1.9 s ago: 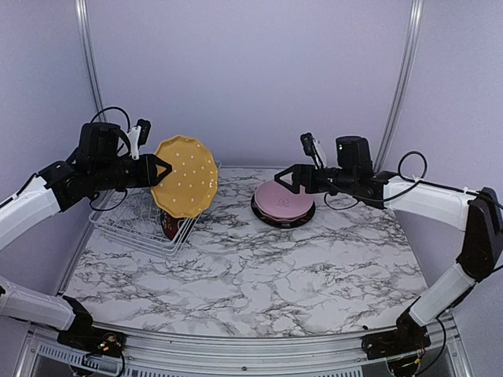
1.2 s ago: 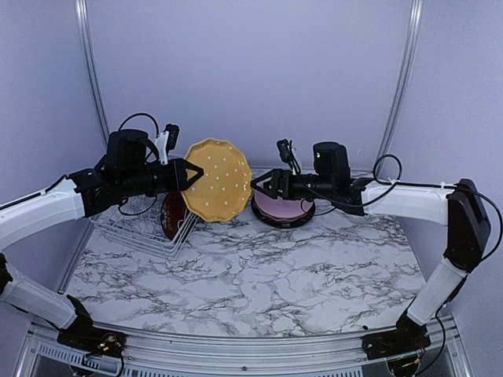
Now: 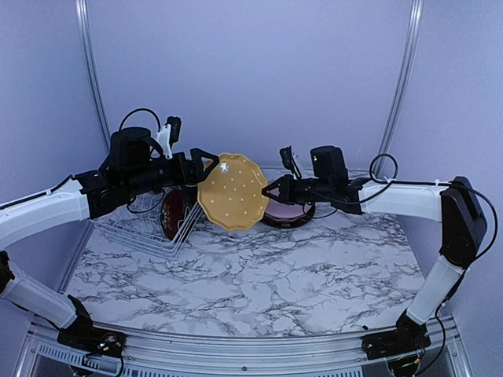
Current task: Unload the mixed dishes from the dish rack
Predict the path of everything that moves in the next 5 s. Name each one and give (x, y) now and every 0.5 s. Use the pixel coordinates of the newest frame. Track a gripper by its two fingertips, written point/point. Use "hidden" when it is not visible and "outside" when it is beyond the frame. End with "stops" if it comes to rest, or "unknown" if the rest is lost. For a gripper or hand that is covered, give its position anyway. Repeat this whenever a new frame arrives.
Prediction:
yellow polka-dot plate: (233, 192) (279, 189) (284, 188) (286, 190) (284, 194) stops
robot's left gripper: (194, 165)/(218, 160) (174, 161)/(201, 154) (169, 164)/(197, 157) (167, 165)/(196, 159) (166, 166)/(195, 159) (159, 169)/(189, 164) (138, 182)/(168, 178) (145, 195)/(173, 194) (155, 207)/(177, 208) (165, 208)/(175, 209) (166, 207)/(169, 208)
robot's right gripper: (264, 190)/(265, 190) (308, 190)/(309, 190) (316, 190)/(317, 190) (312, 191)/(313, 191) (308, 184)/(313, 187) (305, 175)/(316, 180) (312, 163)/(328, 169) (323, 170)/(342, 174) (336, 171)/(357, 175) (346, 171)/(370, 178) (341, 174)/(363, 179)

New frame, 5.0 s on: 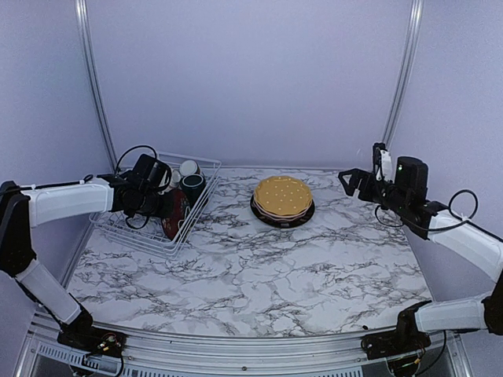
red floral plate: (174, 214) (172, 192) (189, 184) (213, 193) (224, 194) (233, 196) (251, 195) (288, 177) (289, 186) (286, 188) (286, 190)
robot's left gripper: (166, 207)/(169, 207) (159, 185)/(162, 185) (172, 177)/(175, 177) (198, 186)/(201, 186) (209, 188)/(211, 188) (211, 189)/(215, 189) (188, 181)/(213, 179) (178, 177)/(204, 174) (170, 179)/(197, 176) (164, 182)/(191, 179) (162, 187)/(190, 184)
robot's right gripper: (340, 175)/(362, 180) (318, 179)/(336, 181) (274, 186)/(289, 183) (255, 195)/(264, 194) (252, 192)/(257, 192) (254, 193)/(254, 193) (279, 193)/(279, 193) (311, 177)/(311, 177) (309, 188)/(309, 188) (305, 190)/(306, 190) (304, 188)/(308, 191)

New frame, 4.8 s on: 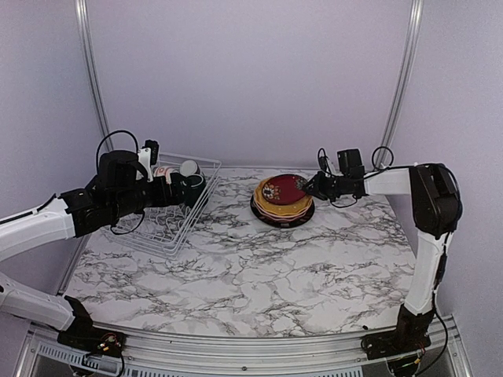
dark green mug: (193, 190) (193, 190) (193, 190) (193, 190) (193, 190) (193, 190) (193, 190) (192, 190) (190, 191) (186, 196) (183, 195)
robot's left gripper: (162, 185)/(191, 182) (161, 184)/(189, 180) (150, 174)/(179, 166) (163, 167)/(193, 160) (177, 178)/(206, 172) (180, 181)/(208, 175) (179, 185)/(206, 180) (177, 188)/(204, 181) (178, 189)/(202, 182) (174, 190)/(199, 185) (169, 186)/(194, 181)
robot's right gripper: (303, 188)/(307, 190) (303, 187)/(311, 190) (300, 185)/(319, 187) (323, 163)/(347, 167) (326, 169)/(349, 174) (325, 170)/(349, 174) (326, 172)/(349, 176) (326, 172)/(350, 177) (326, 172)/(350, 177) (325, 173)/(348, 177) (323, 171)/(346, 175)

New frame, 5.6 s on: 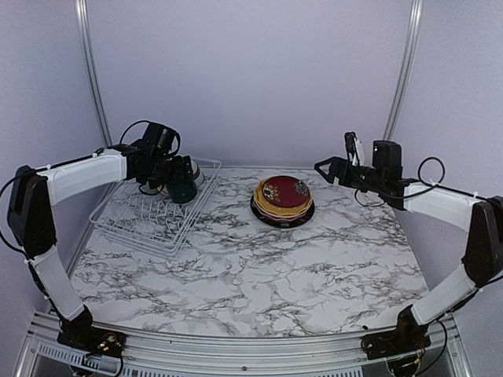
dark green mug: (181, 187) (188, 178) (201, 171) (212, 166) (217, 160) (222, 155) (261, 156) (328, 161) (346, 184) (340, 191) (335, 193)
robot's left gripper: (165, 179)/(191, 172) (171, 171)/(194, 161) (185, 166)/(204, 154) (201, 161)/(217, 149) (208, 158)/(221, 145) (211, 152)/(219, 138) (199, 147)/(211, 133) (192, 147)/(208, 135) (191, 156)/(209, 145) (188, 165)/(209, 156) (189, 172)/(211, 164)
robot's right gripper: (315, 167)/(332, 171) (282, 177)/(293, 182) (255, 169)/(262, 174) (240, 161)/(243, 167) (239, 158)/(239, 162) (239, 153)/(238, 154) (267, 151)/(267, 151) (329, 156)/(329, 156) (339, 182)/(340, 182) (333, 189)/(334, 189) (328, 196)/(330, 196)

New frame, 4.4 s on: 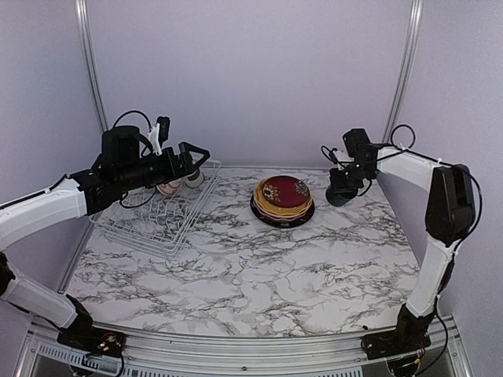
dark green mug: (341, 191) (336, 193) (331, 195) stops
robot's left gripper: (188, 164)/(209, 155) (189, 172)/(211, 164) (187, 172)/(213, 166) (179, 162)/(210, 161) (175, 155)/(207, 158) (166, 145)/(196, 145) (171, 154)/(198, 154) (178, 162)/(203, 163) (179, 164)/(204, 164) (180, 169)/(203, 170) (183, 170)/(202, 170)
robot's right gripper: (334, 189)/(334, 189) (329, 196)/(330, 195) (323, 190)/(332, 190) (316, 180)/(339, 179) (313, 167)/(337, 166) (308, 173)/(331, 171) (307, 185)/(329, 182) (307, 187)/(329, 184) (307, 186)/(330, 184) (308, 185)/(331, 183) (314, 181)/(338, 179)

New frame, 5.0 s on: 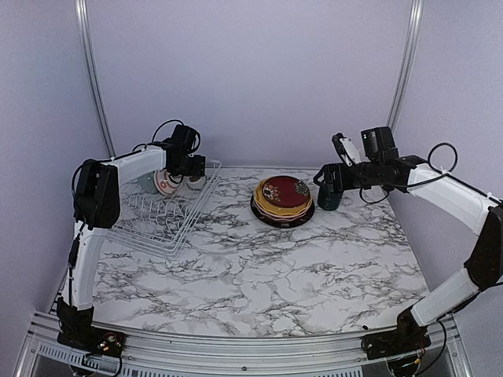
white and brown cup: (194, 176) (186, 159) (206, 148) (233, 155) (246, 157) (250, 158) (291, 170) (343, 185) (364, 193) (364, 194) (364, 189)
robot's left gripper: (183, 170)/(201, 170) (173, 152)/(192, 150) (192, 141)/(209, 139) (222, 150)/(233, 148) (237, 151)/(246, 150) (239, 151)/(249, 150) (231, 152)/(249, 151) (229, 155)/(248, 154) (227, 157)/(247, 155) stops
robot's right gripper: (315, 180)/(339, 178) (320, 171)/(340, 172) (304, 154)/(314, 157) (281, 156)/(284, 157) (266, 161)/(266, 161) (264, 160)/(264, 160) (302, 158)/(302, 158) (357, 179)/(358, 179) (364, 187)/(364, 187) (364, 196)/(365, 196) (358, 195)/(358, 194)

